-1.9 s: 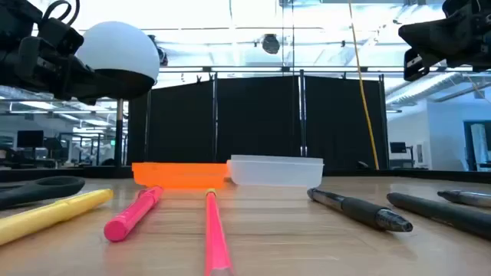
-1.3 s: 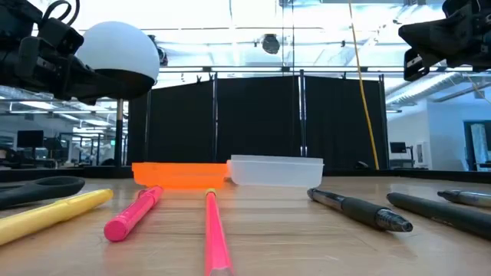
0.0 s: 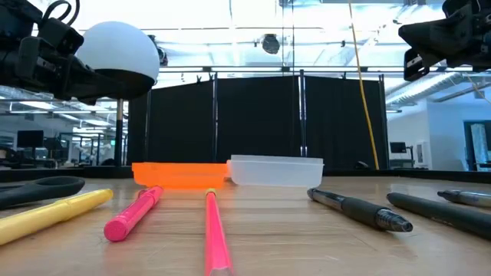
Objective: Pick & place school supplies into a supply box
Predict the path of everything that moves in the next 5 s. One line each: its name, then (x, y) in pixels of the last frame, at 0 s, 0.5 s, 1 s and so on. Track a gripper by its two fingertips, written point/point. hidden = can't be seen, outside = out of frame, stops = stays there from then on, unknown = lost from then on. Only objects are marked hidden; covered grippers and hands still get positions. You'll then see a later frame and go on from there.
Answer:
robot's left gripper: (126, 87)/(124, 86) (126, 87)/(124, 86) (126, 87)/(124, 86) (126, 83)/(124, 82) (127, 76)/(125, 73) (131, 21)/(130, 19) (65, 16)/(66, 14) (45, 43)/(46, 42) (12, 101)/(48, 100) (41, 132)/(90, 132) (26, 138)/(77, 140)
robot's right gripper: (403, 34)/(403, 34) (403, 34)/(403, 34) (403, 34)/(403, 34) (403, 34)/(403, 34) (403, 33)/(403, 33) (403, 33)/(403, 33) (403, 37)/(403, 37) (404, 45)/(404, 45) (404, 50)/(404, 50) (405, 56)/(405, 56) (405, 56)/(405, 56)

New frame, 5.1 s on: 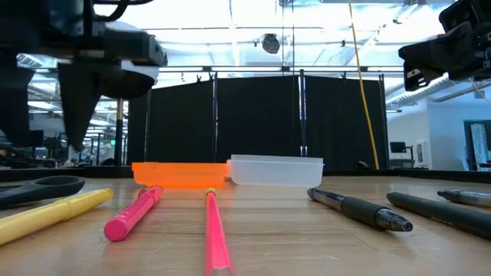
black-handled scissors: (32, 192) (32, 192) (32, 194) (31, 193) (50, 162) (108, 126) (216, 91) (267, 111) (270, 143) (266, 152) (265, 156)
robot's left gripper: (16, 146)/(68, 148) (7, 164)/(61, 166) outside/(54, 193) outside/(47, 224) (22, 206)/(37, 206) (139, 84)/(148, 82) (254, 66)/(260, 63) (272, 116)/(278, 114) (274, 152)/(280, 150) (269, 154)/(275, 152) (268, 154)/(273, 153)

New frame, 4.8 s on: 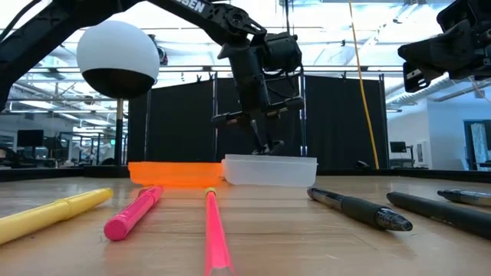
black-handled scissors: (265, 154) (264, 160) (263, 166) (262, 172) hidden hidden hidden hidden hidden hidden hidden
robot's left gripper: (267, 154)/(273, 153) (266, 163)/(271, 162) (262, 178)/(271, 177) (268, 161)/(286, 159) (306, 91)/(307, 90) (311, 139)/(311, 140) (300, 171)/(300, 171) (320, 163)/(320, 163) (338, 23)/(338, 23) (247, 5)/(247, 5) (162, 67)/(162, 67)
robot's right gripper: (404, 56)/(404, 56) (404, 55)/(404, 55) (405, 55)/(405, 55) (405, 55)/(405, 55) (405, 59)/(405, 59) (406, 61)/(406, 61) (405, 59)/(405, 59) (405, 59)/(405, 59) (410, 68)/(410, 68) (419, 73)/(419, 73) (416, 78)/(416, 78)

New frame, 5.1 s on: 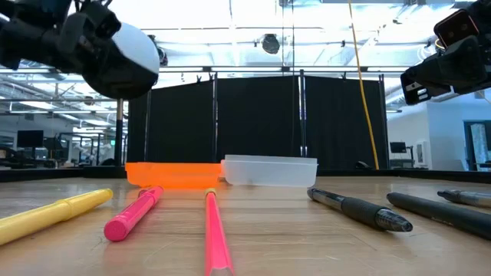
robot's left gripper: (158, 75)/(158, 75) (152, 116)/(152, 116) (149, 119)/(149, 119) (149, 120)/(149, 120) (150, 120)/(150, 120) (150, 120)/(151, 119) (149, 124)/(149, 124) stops
robot's right gripper: (414, 77)/(414, 77) (390, 38)/(390, 38) (351, 1)/(351, 1) (446, 46)/(446, 46) outside outside outside outside outside outside outside

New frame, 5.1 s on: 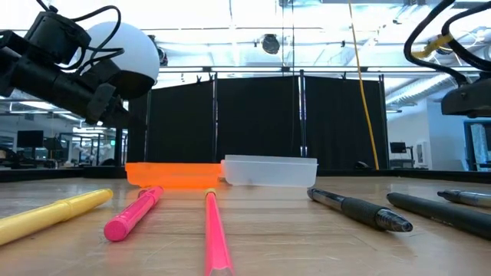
reddish pencil: hidden hidden hidden hidden hidden (342, 71) (299, 105) (261, 130) (262, 147) (263, 156) hidden
robot's left gripper: (147, 127)/(148, 127) (147, 126)/(148, 126) (147, 127)/(148, 127) (147, 127)/(148, 127) (147, 127)/(148, 127) (147, 128)/(148, 128) (146, 131)/(146, 131) stops
robot's right gripper: outside outside outside outside outside (313, 64)/(315, 65) (267, 98)/(268, 99) (244, 122)/(246, 123) (254, 137)/(256, 138) (252, 137)/(254, 138) (251, 165)/(252, 165)

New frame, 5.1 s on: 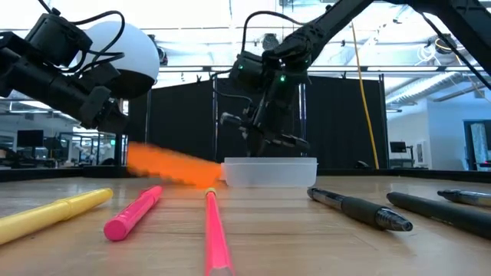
robot's left gripper: (144, 133)/(145, 133) (144, 134)/(145, 133) (144, 134)/(145, 134) (140, 142)/(140, 142) (139, 143)/(139, 143) (132, 151)/(133, 150) (131, 151)/(132, 150) (139, 102)/(140, 102) (66, 14)/(66, 14) outside (32, 147)/(62, 134)
robot's right gripper: (250, 169)/(252, 170) (242, 161)/(252, 165) (246, 109)/(257, 114) (287, 12)/(287, 13) (338, 30)/(338, 30) (356, 49)/(356, 49) (367, 58)/(367, 58) (371, 80)/(371, 80) (394, 45)/(394, 45) (409, 23)/(409, 23) (410, 29)/(410, 29)

